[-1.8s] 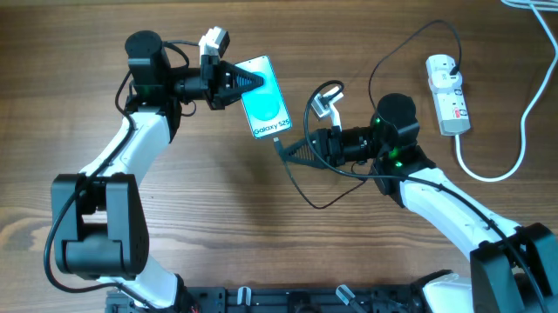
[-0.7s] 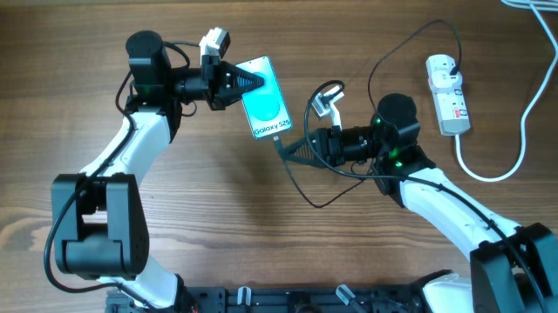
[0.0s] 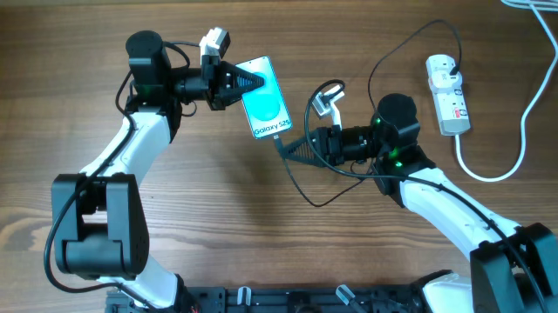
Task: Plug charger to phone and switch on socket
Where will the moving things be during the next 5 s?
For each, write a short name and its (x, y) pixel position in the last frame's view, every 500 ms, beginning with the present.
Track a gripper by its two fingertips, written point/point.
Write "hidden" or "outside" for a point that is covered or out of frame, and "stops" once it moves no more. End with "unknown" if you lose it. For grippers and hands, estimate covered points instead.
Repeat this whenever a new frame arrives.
Galaxy S25 phone with cyan screen: (263, 97) (268, 98) (269, 98) (268, 99) (263, 97) (257, 94) (214, 81) (256, 94) (263, 97) (267, 98) (267, 99)
black charger cable plug: (278, 143) (278, 145) (278, 145) (281, 143) (281, 143) (281, 143) (306, 179) (289, 149) (283, 147) (280, 147) (279, 148)
robot's left gripper: (263, 85)/(262, 85) (268, 87)/(268, 86) (268, 87)/(268, 86) (269, 87)/(269, 87) (265, 86)/(265, 86) (255, 82)/(255, 81) (213, 70)/(213, 69) (255, 81)/(255, 81) (265, 85)/(265, 85) stops
robot's right gripper: (281, 152)/(281, 152) (282, 154)/(282, 154) (282, 154)/(282, 154) (284, 151)/(284, 151) (284, 151)/(284, 151) (284, 153)/(284, 153) (308, 186)/(308, 187) (292, 158)/(292, 158) (281, 155)/(281, 155) stops

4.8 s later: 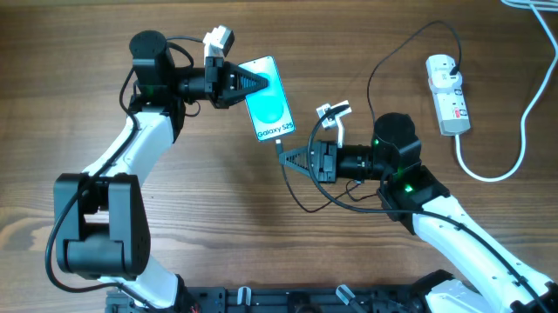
Galaxy S25 phone with cyan screen: (267, 98) (268, 99) (270, 100) (272, 100) (273, 101) (274, 101) (276, 101) (273, 100) (273, 101) (276, 103) (275, 108)
robot's left gripper: (267, 86)/(267, 86) (267, 86)/(267, 86) (265, 84)/(265, 84) (269, 86)/(269, 85) (273, 88)/(273, 88) (273, 88)/(273, 88) (277, 89)/(277, 89) (273, 87)/(273, 87) (274, 88)/(274, 88) (277, 90)/(277, 90) (277, 96)/(277, 96)

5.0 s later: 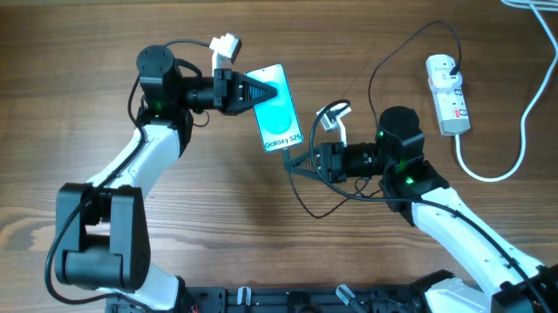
Galaxy S25 phone with cyan screen: (275, 108) (278, 115) (279, 126) (278, 138) (280, 103) (291, 48) (297, 112) (281, 135) (277, 137) stops
black charger cable plug: (287, 156) (288, 163) (287, 174) (284, 186) (291, 154) (306, 104) (304, 153) (281, 174) (275, 174) (269, 175) (276, 174)
robot's left gripper: (277, 96)/(277, 96) (280, 102)/(280, 102) (285, 111)/(285, 111) (283, 127)/(283, 127) (284, 93)/(284, 93) (295, 33)/(295, 33) (300, 97)/(300, 97) (288, 127)/(288, 127) (285, 128)/(286, 127) (279, 127)/(281, 126) (281, 130)/(284, 130)
robot's right gripper: (286, 164)/(286, 164) (286, 170)/(286, 170) (286, 173)/(287, 173) (292, 148)/(300, 147) (340, 112)/(354, 112) (367, 131)/(386, 133) (376, 142)/(401, 151) (379, 151)/(407, 163) (382, 154)/(411, 168) (379, 156)/(410, 172) (379, 156)/(409, 173)

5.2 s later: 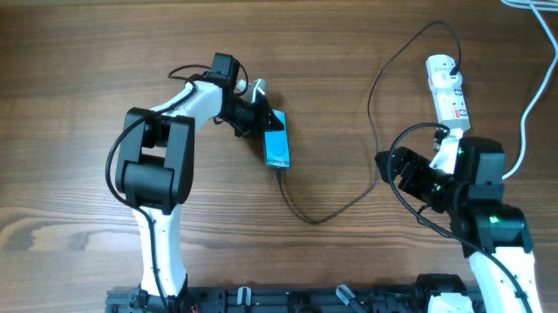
Galaxy S25 phone with cyan screen: (276, 138) (281, 138) (286, 137) (290, 137) stops
black charger cable plug: (279, 173) (285, 173) (290, 172) stops
robot's left gripper: (281, 130)/(284, 129) (280, 129)/(286, 126) (274, 130)/(281, 125) (262, 128)/(266, 125) (164, 91)/(172, 88) (147, 212)/(174, 215) (142, 221)/(195, 226) (145, 162)/(199, 179) (134, 153)/(193, 174) (147, 161)/(204, 188) (155, 172)/(207, 194)
robot's right gripper: (379, 156)/(409, 173) (379, 157)/(409, 174) (379, 158)/(411, 175) (383, 157)/(416, 175) (393, 150)/(428, 169) (394, 147)/(429, 167) (397, 136)/(432, 155) (453, 65)/(515, 61) (492, 71)/outside (533, 153)/outside (534, 192)/outside

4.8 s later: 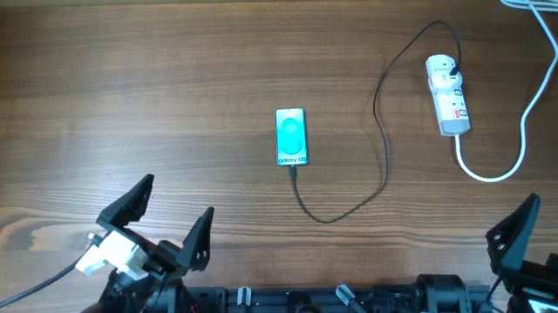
robot's left gripper: (154, 174)/(209, 203) (162, 169)/(208, 179) (161, 169)/(206, 175) (171, 189)/(212, 191) stops
robot's right gripper: (538, 194)/outside (517, 183)/outside (463, 151)/(519, 161) (438, 122)/(477, 145) (467, 106)/(483, 119) (472, 108)/(472, 108) (468, 90)/(468, 91) (461, 90)/(462, 91) (457, 91)/(457, 91) (458, 92)/(458, 92) (470, 81)/(471, 81)

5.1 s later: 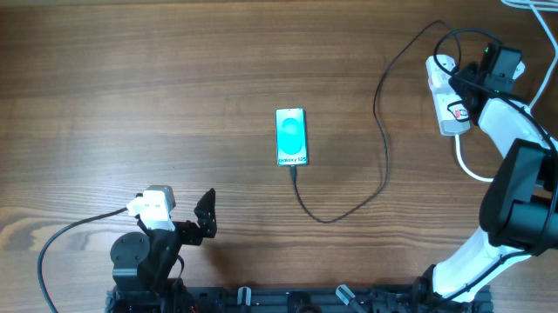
robot's right gripper: (470, 81)/(470, 81) (463, 87)/(463, 87) (460, 89)/(460, 89) (456, 91)/(457, 91) (453, 109)/(454, 110) (489, 165)/(506, 176) (464, 224)/(513, 247) (463, 215)/(522, 231) (421, 171)/(473, 170) (409, 161)/(458, 154) (405, 158)/(452, 150)

